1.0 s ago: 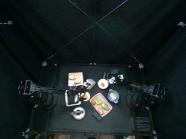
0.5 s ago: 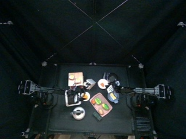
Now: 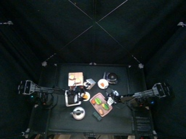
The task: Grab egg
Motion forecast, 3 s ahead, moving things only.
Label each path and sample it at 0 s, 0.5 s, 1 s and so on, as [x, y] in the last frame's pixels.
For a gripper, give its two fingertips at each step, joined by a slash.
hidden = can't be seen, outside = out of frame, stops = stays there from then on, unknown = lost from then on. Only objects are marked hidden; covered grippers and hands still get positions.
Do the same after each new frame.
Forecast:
robot's right gripper: [104, 101]/[107, 97] [106, 108]/[108, 103] [105, 110]/[107, 104] [101, 114]/[103, 108] [99, 115]/[102, 109] stops

